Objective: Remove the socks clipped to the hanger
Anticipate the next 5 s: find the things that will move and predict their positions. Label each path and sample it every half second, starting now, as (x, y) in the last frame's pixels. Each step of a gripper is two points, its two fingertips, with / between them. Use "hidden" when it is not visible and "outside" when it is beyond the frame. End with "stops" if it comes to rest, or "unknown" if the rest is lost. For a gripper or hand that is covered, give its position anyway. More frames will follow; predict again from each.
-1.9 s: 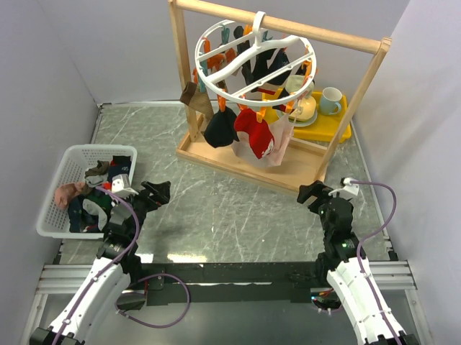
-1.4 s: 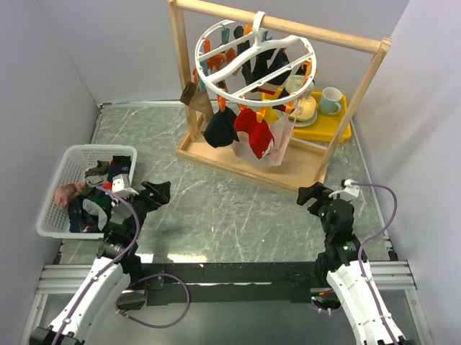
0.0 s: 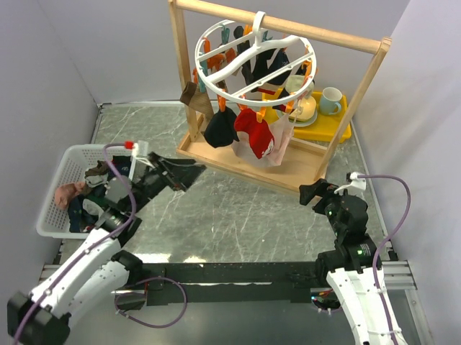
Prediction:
red sock: (256, 132) (256, 132) (256, 132) (252, 133) (245, 136) (244, 137) (243, 138) (242, 138) (242, 137) (230, 155) (192, 170)
robot's left gripper: (195, 161)/(206, 165) (241, 154)/(253, 158) (250, 140)/(260, 143) (254, 140)/(254, 140) (247, 144)/(247, 144) (248, 147)/(248, 147) (247, 146)/(247, 146) (245, 147)/(245, 147) (244, 147)/(244, 147) (236, 163)/(236, 163) (197, 175)/(197, 175)
robot's right gripper: (301, 186)/(322, 193) (302, 185)/(323, 191) (303, 183)/(325, 189) (303, 178)/(326, 181) (287, 157)/(307, 150) (261, 140)/(278, 132) (244, 124)/(263, 116) (242, 115)/(258, 109) (245, 110)/(250, 108) (247, 109)/(254, 106) (251, 119)/(273, 111)

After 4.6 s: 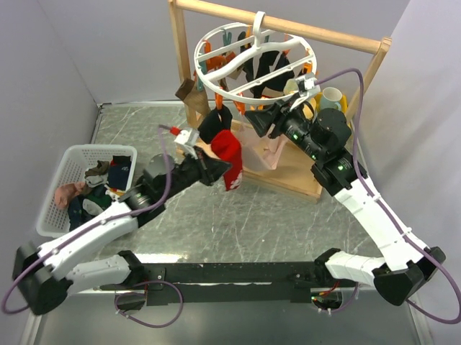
red sock: (228, 157) (188, 171) (157, 176) (130, 171) (114, 175) (104, 178) hidden (93, 183) stops
black sock: (215, 126) (224, 130) (223, 130) (222, 129) (222, 129) (222, 129) (222, 129) (222, 129) (222, 129) (226, 127) (227, 129)
robot's left gripper: (230, 164)/(230, 164) (192, 178)/(192, 178) (163, 178)/(163, 178) (134, 172)/(134, 172) (107, 174)/(107, 174) (77, 169)/(83, 160) (102, 156)/(121, 140) (180, 143)/(195, 147) (200, 130)/(214, 136) (217, 128)/(217, 128) (217, 131)/(217, 131)
robot's right gripper: (246, 111)/(258, 107) (253, 119)/(275, 111) (271, 145)/(294, 137) (275, 178)/(297, 171) (275, 189)/(296, 182) (275, 190)/(296, 184) (275, 190)/(296, 184) (275, 187)/(296, 180) (275, 183)/(297, 176) (276, 179)/(297, 172) (278, 170)/(301, 164)

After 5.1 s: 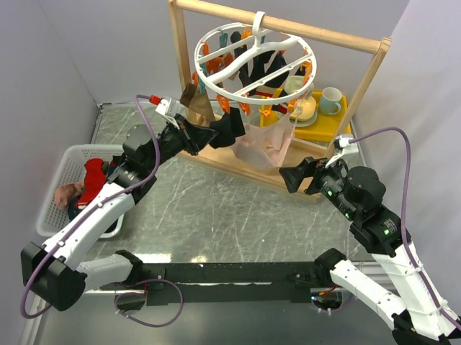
black sock: (227, 129) (232, 134) (242, 138) (253, 142) (263, 148) (267, 150) (267, 154) (257, 167) (213, 170) (146, 161) (109, 168)
brown sock: (198, 103) (200, 106) (203, 110) (211, 116) (218, 122) (226, 127) (226, 128) (226, 128) (229, 132) (235, 137) (232, 135)
orange sock: (218, 63) (217, 64) (215, 66) (205, 75) (198, 90) (200, 97) (201, 98) stops
robot's left gripper: (217, 131)/(217, 131) (226, 137)/(226, 137) (245, 145)/(245, 145) (255, 148)/(255, 148) (266, 155)/(266, 155) (270, 156)/(270, 156) (271, 157)/(271, 157) (269, 167)/(269, 167) (221, 170)/(221, 170) (153, 158)/(153, 158) (105, 162)/(105, 162)
robot's right gripper: (281, 168)/(305, 164) (288, 163)/(312, 163) (280, 143)/(301, 144) (252, 124)/(272, 123) (237, 120)/(264, 117) (246, 114)/(272, 111) (249, 112)/(263, 110) (250, 111)/(258, 110) (248, 113)/(270, 112) (252, 115)/(279, 113) (258, 116)/(286, 114)

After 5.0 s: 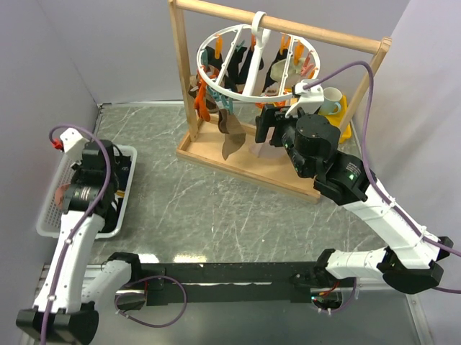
black sock: (107, 169) (105, 184) hidden hidden (103, 191) stops
brown sock: (232, 135) (231, 134) (231, 135) (232, 135) (233, 134) (233, 131) (238, 140) (254, 146) (262, 149) (267, 146) (267, 165)
orange sock: (202, 101) (202, 101) (202, 101) (202, 101) (201, 99) (201, 97) (205, 97) (211, 97) (214, 101) (219, 106) (219, 112)
robot's left gripper: (103, 162)/(103, 162) (104, 162)/(127, 145) (165, 144)/(182, 145) (209, 137)/(225, 144) (217, 123)/(233, 125) (226, 122)/(226, 122) (240, 131)/(240, 131) (259, 142)/(259, 142) (269, 143)/(269, 143) (273, 144)/(273, 144) (272, 150)/(272, 150)
robot's right gripper: (258, 117)/(286, 115) (257, 120)/(286, 117) (255, 123)/(284, 119) (256, 126)/(285, 122) (265, 122)/(294, 119) (275, 127)/(305, 124) (253, 117)/(282, 114) (242, 114)/(271, 113) (252, 113)/(279, 112) (260, 110)/(276, 109) (264, 108)/(271, 108)

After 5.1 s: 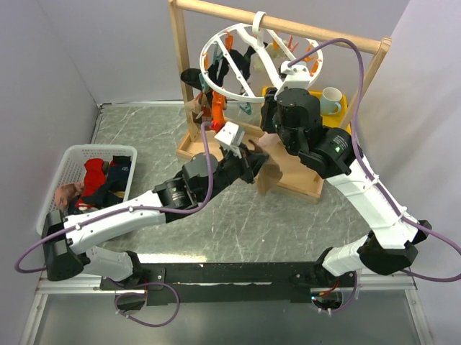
brown sock: (267, 170) (233, 185) (168, 176) (129, 182) (125, 194) (120, 198) (119, 198) (110, 201) stops
orange sock: (219, 113) (224, 117) (227, 118) (224, 118) (221, 117) (221, 117) (224, 118) (223, 117) (223, 118) (223, 117) (235, 122)
robot's left gripper: (268, 155)/(268, 155) (239, 173)/(239, 173) (149, 154)/(149, 154) (106, 163)/(106, 163) (82, 168)/(82, 168) (74, 173)/(96, 152) (140, 143)/(160, 140) (192, 133)/(211, 138) (209, 117)/(227, 121) (227, 120)/(227, 120) (242, 129)/(242, 129)
robot's right gripper: (264, 109)/(270, 108) (263, 109)/(271, 109) (263, 114)/(287, 113) (273, 115)/(301, 115) (287, 121)/(315, 121) (290, 124)/(319, 124) (293, 127)/(320, 127) (290, 128)/(317, 129) (293, 129)/(320, 130) (293, 132)/(320, 132) (284, 132)/(309, 132)

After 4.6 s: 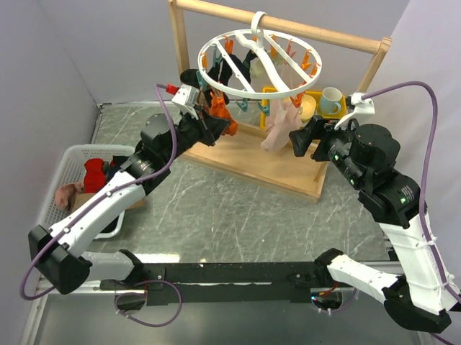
orange sock: (223, 117) (239, 124) (261, 133) (274, 139) (279, 141) (282, 147) (258, 154) (207, 163) (159, 171) (145, 165) (132, 160)
robot's left gripper: (229, 120)/(229, 120) (246, 130)/(246, 130) (269, 140)/(269, 140) (281, 145)/(281, 145) (283, 145)/(283, 145) (287, 150)/(287, 150) (286, 160)/(286, 160) (237, 163)/(237, 163) (164, 172)/(164, 172) (117, 179)/(117, 179) (150, 173)/(150, 173)
robot's right gripper: (292, 132)/(318, 132) (284, 132)/(309, 132) (273, 126)/(293, 124) (260, 115)/(281, 114) (259, 110)/(275, 110) (267, 109)/(272, 109) (266, 108)/(273, 108) (266, 111)/(277, 111) (266, 112)/(278, 112) (269, 112)/(281, 112) (274, 114)/(286, 114)

